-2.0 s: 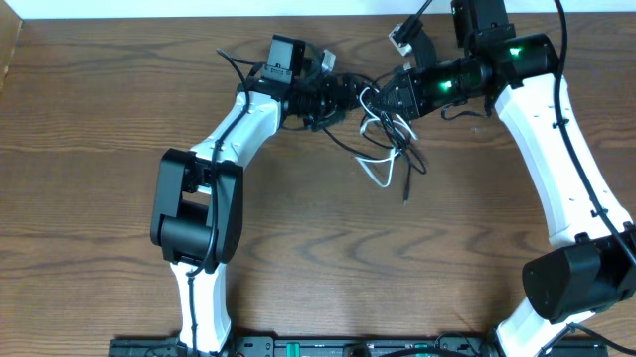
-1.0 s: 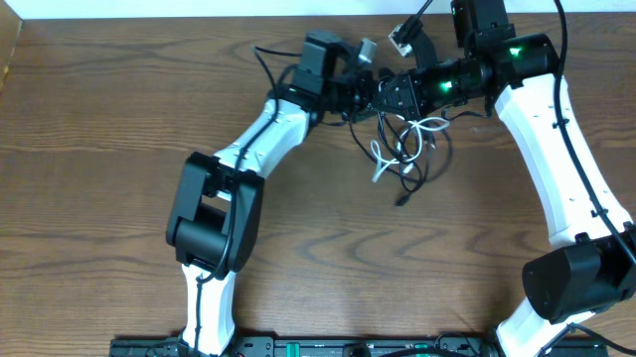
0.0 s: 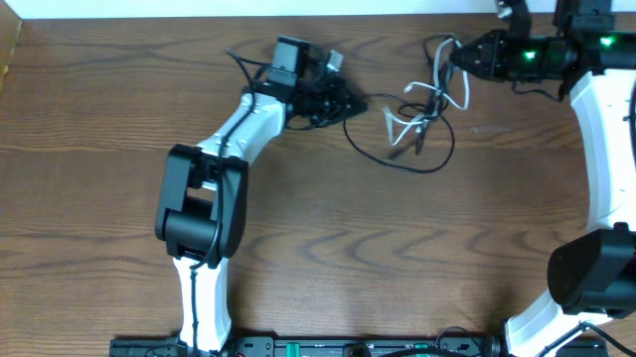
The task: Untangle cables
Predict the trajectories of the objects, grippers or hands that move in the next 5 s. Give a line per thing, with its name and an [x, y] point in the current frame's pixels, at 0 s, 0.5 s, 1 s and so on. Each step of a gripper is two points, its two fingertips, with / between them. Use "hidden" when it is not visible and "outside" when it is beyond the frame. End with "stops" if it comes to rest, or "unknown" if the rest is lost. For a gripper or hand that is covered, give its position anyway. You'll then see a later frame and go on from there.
white cable: [428, 96] [381, 116] [333, 135] [369, 153] [399, 167] [399, 167] [398, 165] [398, 147] [398, 129] [415, 91] [421, 88]
long black cable: [405, 127] [377, 140] [348, 153] [349, 159] [350, 165] [350, 165] [349, 164] [346, 161] [343, 157] stops
short black USB cable: [427, 104] [389, 114] [350, 124] [371, 139] [389, 151] [389, 151] [388, 150] [386, 148] [383, 146] [385, 136] [387, 134]
robot's left gripper: [365, 107]/[366, 106] [337, 95]/[338, 95] [284, 83]/[286, 83] [288, 89]/[289, 88] [319, 105]/[321, 104] [283, 102]/[286, 100] [283, 103]/[287, 101] [283, 105]/[287, 103] [283, 105]/[287, 103] [280, 109]/[296, 102] [357, 130]/[381, 130]
robot's right gripper: [450, 58]/[450, 58] [413, 76]/[413, 76] [355, 90]/[355, 90] [407, 128]/[434, 129] [408, 128]/[441, 129] [375, 156]/[410, 149] [366, 193]/[393, 180] [379, 186]/[379, 186] [369, 110]/[369, 110] [428, 27]/[428, 27] [434, 35]/[434, 35]

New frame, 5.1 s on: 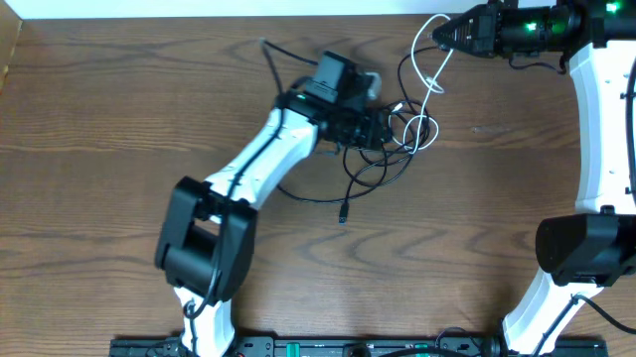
white cable: [421, 89] [425, 89] [426, 91] [435, 85] [441, 109] [402, 101] [389, 107] [375, 109] [357, 102] [347, 98] [346, 99]
long black cable: [342, 153] [342, 154] [342, 155] [343, 156] [328, 155] [323, 156] [334, 169] [343, 179] [337, 178] stops
short black USB cable: [387, 134] [387, 136] [387, 137] [389, 138] [374, 141] [363, 128] [362, 141] [362, 149] [359, 141] [356, 138] [349, 134]
robot's left gripper: [369, 132]/[393, 136] [396, 135]/[413, 146] [401, 155]/[411, 161] [401, 164]/[402, 164] [379, 154]/[380, 154] [367, 103]/[369, 104] [365, 95]/[367, 96] [363, 101]/[364, 101] [336, 88]/[338, 88] [338, 83]/[340, 83] [341, 84]/[343, 83]
robot's right gripper: [434, 35]/[434, 35] [434, 37]/[434, 37] [434, 38]/[434, 38] [453, 22]/[453, 22] [558, 7]/[558, 7] [567, 30]/[567, 30] [453, 41]/[474, 41] [389, 86]/[406, 82] [381, 100]/[397, 93] [368, 112]/[379, 101] [346, 100]/[353, 88]

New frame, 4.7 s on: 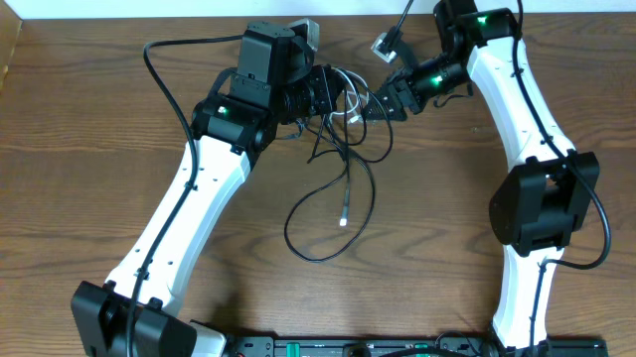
white cable: [348, 95] [345, 101] [360, 89] [418, 98] [446, 108] [461, 116] [478, 121] [499, 126] [501, 126] [474, 119] [458, 113]
long black cable: [335, 178] [332, 176] [334, 178] [331, 177] [322, 179] [312, 180] [309, 183] [311, 190] [312, 194] stops
short black USB cable: [356, 138] [345, 132] [354, 142] [371, 139] [383, 141] [382, 147] [390, 152] [410, 156] [421, 157] stops
robot's left gripper: [338, 84]/[340, 83] [340, 83]/[342, 83] [339, 88]/[340, 88] [315, 96]/[317, 95] [263, 100]/[264, 100] [246, 101]/[248, 100] [197, 106]/[199, 106] [194, 107]/[196, 106] [211, 105]/[212, 105] [257, 90]/[264, 88] [291, 97]/[313, 92]
robot's right gripper: [362, 114]/[372, 102] [335, 91]/[340, 84] [380, 77]/[380, 77] [476, 83]/[476, 83] [541, 93]/[541, 93] [559, 98]/[559, 98] [560, 100]/[560, 100] [612, 115]/[612, 115] [523, 89]/[523, 89] outside outside

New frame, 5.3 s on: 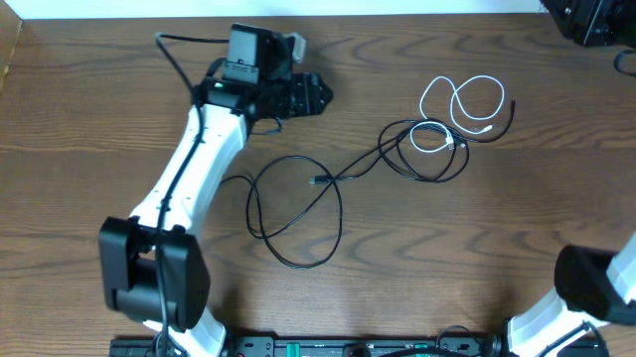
white cable: [457, 112] [457, 112] [457, 112] [457, 112] [458, 112] [456, 113] [440, 109] [436, 109] stops
long black cable: [312, 196] [312, 196] [312, 196] [312, 196] [314, 196] [313, 197] [299, 198] [297, 200] [289, 198] stops
short black USB cable: [421, 153] [421, 153] [421, 153] [421, 153] [426, 153] [423, 156] [393, 150] [371, 151] [355, 155] stops
robot's left gripper: [307, 99]/[332, 95] [366, 132]/[397, 137] [375, 137]/[408, 146] [379, 138]/[411, 150] [385, 137]/[416, 150] [391, 143]/[393, 144] [366, 121]/[367, 121] [363, 107]/[365, 108] [308, 112]/[310, 112] [306, 121]/[308, 121] [305, 123]/[307, 123]
robot's right gripper: outside [537, 2]/[568, 6] [536, 6]/[569, 9] [535, 9]/[569, 12] [533, 11]/[570, 14] [533, 11]/[571, 14] [497, 20]/[531, 22] [447, 37]/[478, 35] [408, 71]/[432, 71] [371, 102]/[395, 101] [377, 111]/[377, 111]

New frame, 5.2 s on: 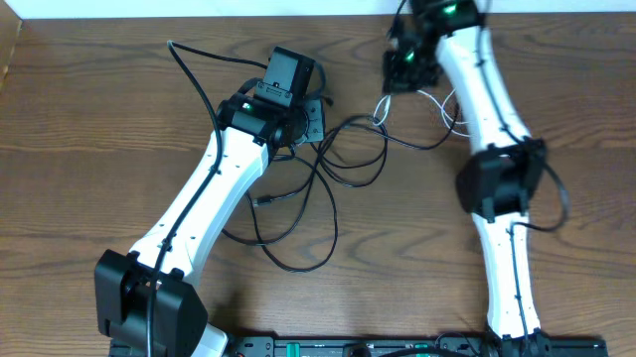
white cable: [433, 108] [432, 108] [432, 108] [432, 108] [426, 110] [418, 119] [419, 129] [419, 130] [419, 130] [419, 130] [417, 120]
robot's left gripper: [305, 123]/[307, 123] [305, 123]/[307, 123] [305, 123]/[307, 123] [305, 123]/[307, 123] [305, 123]/[307, 123] [305, 123]/[307, 123] [305, 123]/[307, 123] [297, 125]/[317, 123] [300, 126]/[323, 123] stops
robot's right gripper: [389, 84]/[389, 84] outside [431, 69]/[446, 71] [379, 115]/[397, 112] [365, 127]/[365, 127] [382, 54]/[382, 54] outside [452, 10]/[470, 13] [406, 70]/[425, 72] [380, 114]/[394, 116] [374, 103]/[374, 103]

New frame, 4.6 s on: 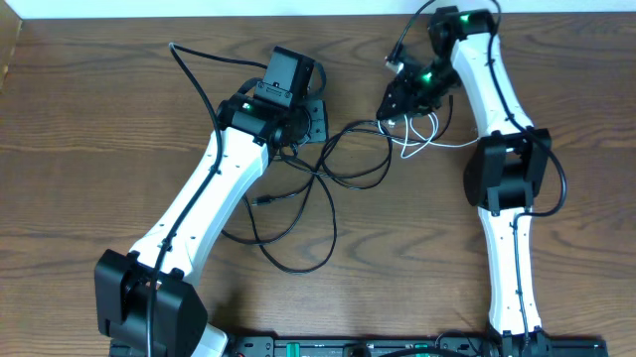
white cable: [419, 130] [416, 117] [443, 86] [451, 78] [454, 78] [455, 78] [456, 78] [457, 77] [455, 78] [430, 67] [412, 60]
long black cable: [290, 201] [292, 199] [312, 198] stops
short black USB cable: [356, 155] [358, 149] [408, 155] [417, 159] [417, 159] [417, 158] [417, 157] [417, 155] [416, 155] [409, 151] [407, 153]
robot's left gripper: [300, 125]/[323, 122] [302, 123]/[325, 120] [345, 86]/[373, 85] [397, 84]/[419, 90] [426, 94]/[450, 105] [415, 113]/[417, 113] [390, 72]/[412, 78] [431, 87]/[452, 101] [431, 83]/[433, 84] [379, 48]/[380, 49] [356, 8]/[358, 8]
robot's right gripper: [378, 118]/[389, 119] [381, 83]/[381, 83] [436, 7]/[436, 7] [449, 8]/[449, 8] [454, 10]/[454, 10] [454, 12]/[454, 12] [463, 11]/[463, 11] [463, 13]/[463, 13] [463, 17]/[463, 17] [477, 17]/[477, 17] outside

